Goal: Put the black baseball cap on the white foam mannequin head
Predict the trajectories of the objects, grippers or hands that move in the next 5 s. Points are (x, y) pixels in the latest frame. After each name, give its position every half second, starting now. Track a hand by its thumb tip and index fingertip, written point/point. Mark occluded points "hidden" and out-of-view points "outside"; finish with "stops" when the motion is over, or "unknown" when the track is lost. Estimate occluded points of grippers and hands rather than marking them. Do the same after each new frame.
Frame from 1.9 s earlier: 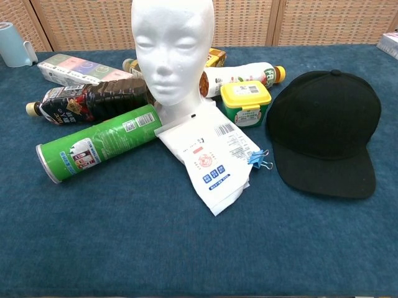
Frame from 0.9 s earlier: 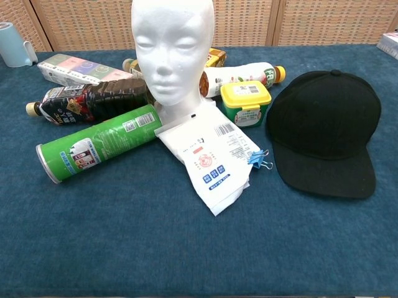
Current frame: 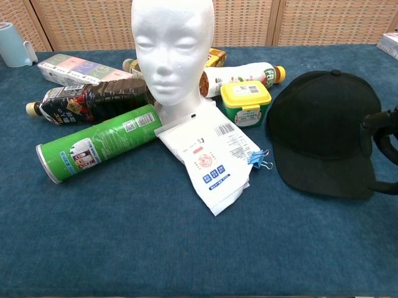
black baseball cap: (323, 132) (323, 132) (323, 132) (323, 132) (324, 117) (321, 86) (318, 74) (316, 73) (322, 68) (325, 34) hidden
five-fingered robot hand: (369, 186)/(366, 154) (354, 198)/(346, 169) (340, 201)/(338, 179) (335, 200)/(334, 181) (340, 181)/(341, 162) (349, 129)/(358, 112) (346, 105)/(350, 88) (339, 104)/(338, 90) (340, 94)/(338, 72) (354, 39)/(349, 22) outside

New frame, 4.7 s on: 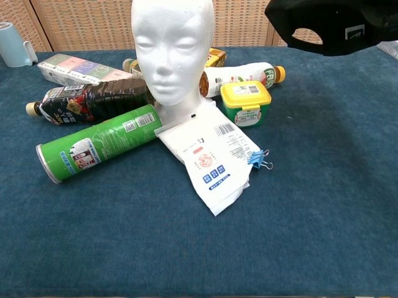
black baseball cap: (326, 17) hidden hidden hidden (183, 0) (173, 4) (167, 12) (168, 16) (168, 17) (169, 22) (170, 26)
five-fingered robot hand: (361, 12)/(354, 0) outside outside outside outside (155, 17)/(152, 0) (159, 32)/(154, 10) (169, 43)/(166, 15) (192, 46)/(188, 14) (239, 31)/(238, 6) (318, 26)/(322, 10)

